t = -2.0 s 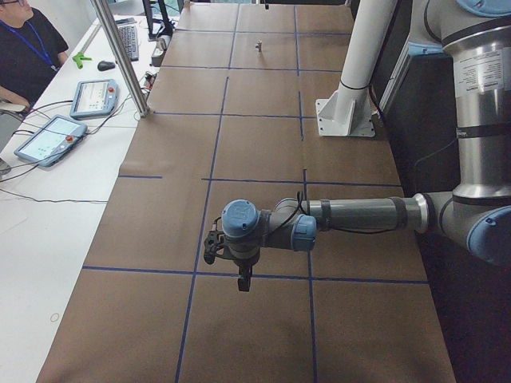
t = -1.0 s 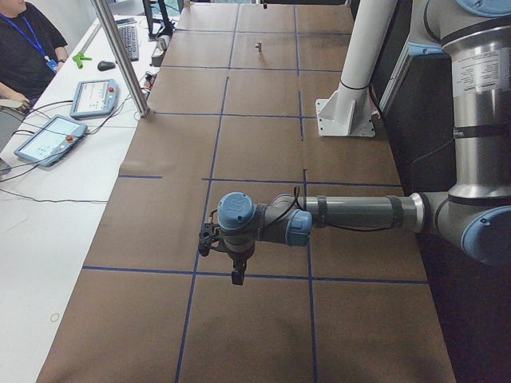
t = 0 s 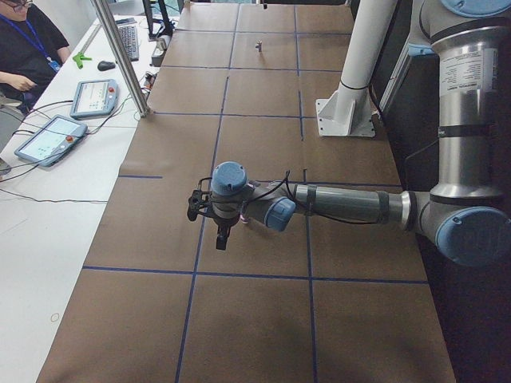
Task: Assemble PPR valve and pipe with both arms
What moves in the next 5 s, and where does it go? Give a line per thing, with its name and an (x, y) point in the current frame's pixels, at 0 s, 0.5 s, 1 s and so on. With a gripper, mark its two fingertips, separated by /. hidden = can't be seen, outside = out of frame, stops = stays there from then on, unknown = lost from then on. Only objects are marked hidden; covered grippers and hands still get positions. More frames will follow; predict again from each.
white PPR valve: (245, 214) (245, 214) (245, 214) (245, 213) (245, 212) (244, 202) (242, 168) (240, 134) (239, 107) (244, 107) (246, 108)
robot's left gripper: (223, 244)/(228, 218) (235, 217)/(237, 195) (244, 216)/(246, 196) (246, 217)/(248, 197) (247, 213)/(248, 204) (246, 208)/(246, 200) (241, 180)/(241, 172) (245, 131)/(243, 126) (241, 103)/(239, 99) (247, 103)/(245, 98) (250, 107)/(248, 103)

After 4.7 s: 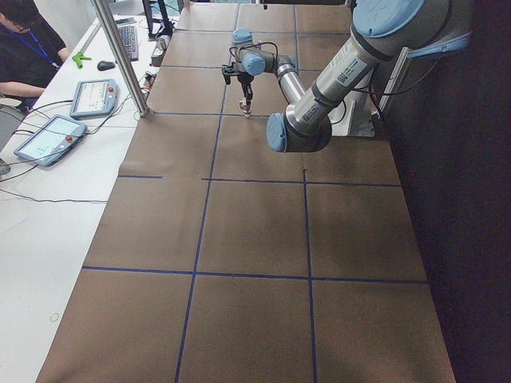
robot's left gripper: (249, 105)/(247, 101) (250, 108)/(248, 103) (249, 107)/(245, 95) (250, 119)/(250, 105) (238, 157)/(245, 140) (221, 233)/(231, 210) (237, 287)/(245, 258) (240, 290)/(247, 260) (240, 290)/(247, 261) (240, 290)/(247, 261) (241, 286)/(247, 256)
robot's right gripper: (269, 17)/(267, 12) (269, 17)/(267, 12) (269, 17)/(267, 12) (269, 17)/(266, 12) (263, 20)/(260, 15) (259, 23)/(256, 18) (262, 28)/(260, 23) (267, 42)/(264, 36) (267, 51)/(264, 45) (264, 53)/(261, 47) (264, 53)/(262, 49)

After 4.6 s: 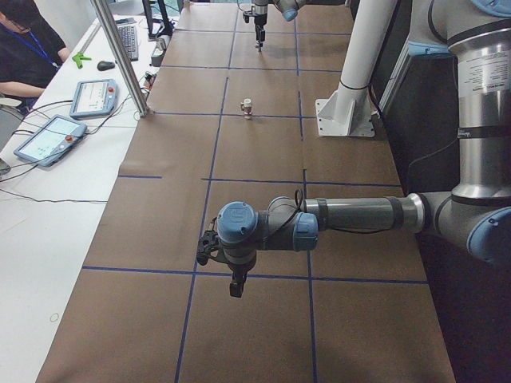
small metal pipe fitting: (259, 46) (257, 46) (256, 46) (253, 49) (244, 58) (243, 69) (242, 80) (242, 88) (244, 91) (246, 94) (247, 96)
robot's right gripper: (264, 53)/(261, 47) (263, 52)/(262, 50) (262, 52)/(261, 50) (256, 53)/(255, 51) (246, 62)/(246, 60) (248, 75)/(247, 72) (244, 87)/(243, 84) (246, 90)/(244, 87) (250, 94)/(248, 90) stops

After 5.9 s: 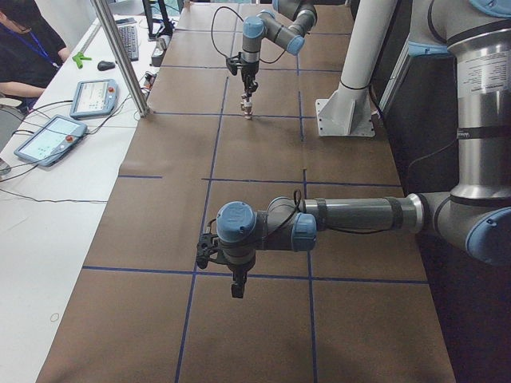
robot's left gripper: (241, 291)/(245, 262) (240, 291)/(245, 261) (240, 291)/(245, 262) (240, 291)/(245, 261) (240, 293)/(245, 263) (241, 294)/(245, 264) (238, 292)/(243, 262) (239, 291)/(243, 262) (247, 298)/(250, 268) (251, 300)/(255, 270) (255, 303)/(257, 273)
robot's right gripper: (249, 99)/(247, 95) (251, 100)/(248, 97) (251, 101)/(248, 97) (253, 102)/(246, 92) (243, 91)/(237, 81) (230, 67)/(225, 59) (243, 40)/(236, 34) (261, 16)/(255, 11) (274, 11)/(270, 6) stops

